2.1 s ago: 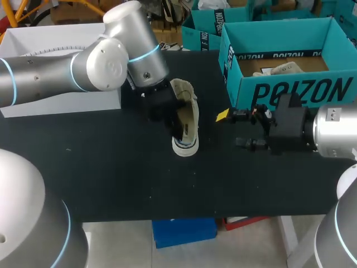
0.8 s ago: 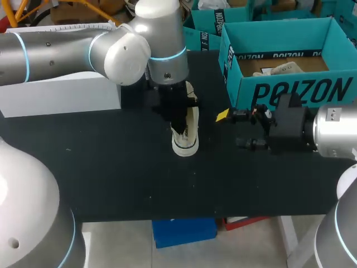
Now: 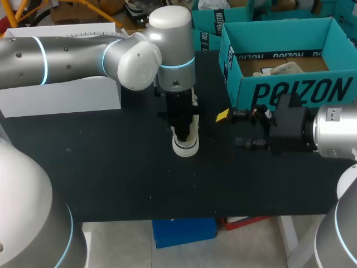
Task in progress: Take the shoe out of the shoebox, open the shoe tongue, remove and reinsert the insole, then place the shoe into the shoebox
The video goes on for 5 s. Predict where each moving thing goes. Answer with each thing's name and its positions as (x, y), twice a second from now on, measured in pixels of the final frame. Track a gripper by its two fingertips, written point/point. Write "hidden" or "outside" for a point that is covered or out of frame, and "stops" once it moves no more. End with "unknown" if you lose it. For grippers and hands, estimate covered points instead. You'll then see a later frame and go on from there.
robot's left gripper: (185, 140)/(185, 140) (188, 138)/(188, 138) (182, 114)/(182, 114) (156, 101)/(156, 101) (128, 104)/(128, 104) (113, 107)/(112, 109) (117, 98)/(110, 118) (118, 94)/(108, 122) stops
robot's right gripper: (218, 119)/(232, 140) (218, 119)/(232, 140) (218, 119)/(232, 140) (218, 119)/(232, 140) (218, 119)/(232, 140) (218, 119)/(232, 140) (218, 119)/(232, 140) (216, 105)/(233, 123) (203, 88)/(228, 99) (191, 83)/(220, 85) (189, 84)/(219, 82)

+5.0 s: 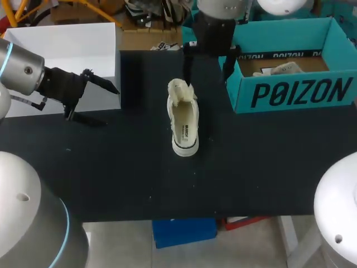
robot's left gripper: (118, 94)/(108, 122) (118, 94)/(108, 122) (118, 94)/(108, 122) (118, 94)/(109, 122) (116, 94)/(108, 119) (124, 86)/(123, 91) (146, 82)/(146, 82) (164, 87)/(164, 87) (175, 91)/(175, 91) (170, 103)/(170, 103) (154, 84)/(154, 84)
robot's right gripper: (188, 84)/(219, 82) (185, 84)/(215, 81) (185, 83)/(215, 80) (184, 91)/(211, 88) (196, 101)/(223, 100) stops

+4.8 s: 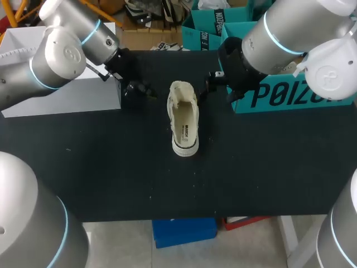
robot's left gripper: (157, 95)/(157, 95) (166, 78)/(166, 78) (189, 73)/(189, 73) (182, 87)/(182, 87) (184, 94)/(184, 94) (181, 102)/(181, 102) (182, 109)/(182, 109) (187, 103)/(187, 103) (174, 86)/(174, 86) (155, 80)/(155, 81) (125, 77)/(119, 91)

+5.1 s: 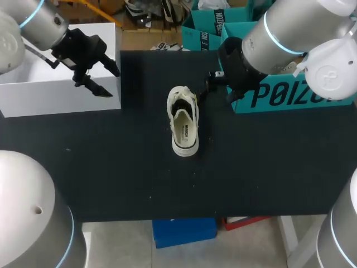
robot's left gripper: (118, 77)/(111, 95) (101, 90)/(93, 116) stops
robot's right gripper: (197, 102)/(224, 101) (197, 102)/(224, 101) (197, 103)/(224, 99) (189, 99)/(215, 92) (184, 98)/(210, 91) (187, 104)/(208, 98) (191, 108)/(205, 105) (191, 112)/(203, 110) (191, 117)/(202, 115) (194, 119)/(195, 119) (194, 119)/(195, 119)

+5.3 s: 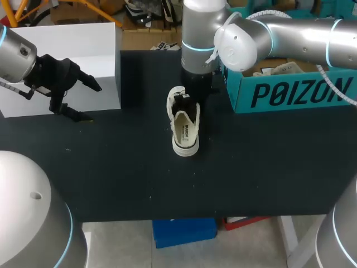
black and cream canvas sneaker: (184, 121) (182, 113) (181, 101) (184, 77) (196, 66) (203, 65) (213, 58) (229, 47) (246, 37) (253, 34) (258, 32)
robot's right gripper: (194, 119)/(195, 119) (192, 116)/(192, 116) (189, 94)/(189, 94) (191, 66)/(191, 65) (208, 54)/(208, 53) (209, 55)/(209, 55) (215, 51)/(215, 51) (234, 31)/(234, 31) (250, 25)/(250, 25) (249, 24)/(249, 24) (259, 20)/(259, 20)

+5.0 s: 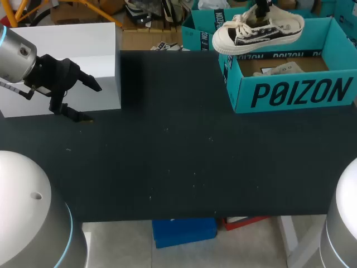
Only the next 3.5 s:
black and cream canvas sneaker: (258, 32) (271, 31) (280, 36) (281, 44) (279, 50) (278, 55) (276, 60) (276, 61)
robot's right gripper: (259, 20)/(259, 20) (274, 19)/(274, 19) (281, 28)/(281, 28) (282, 36)/(282, 36) (278, 45)/(278, 45) (276, 51)/(275, 49) (282, 50)/(278, 40) (292, 31)/(290, 23)

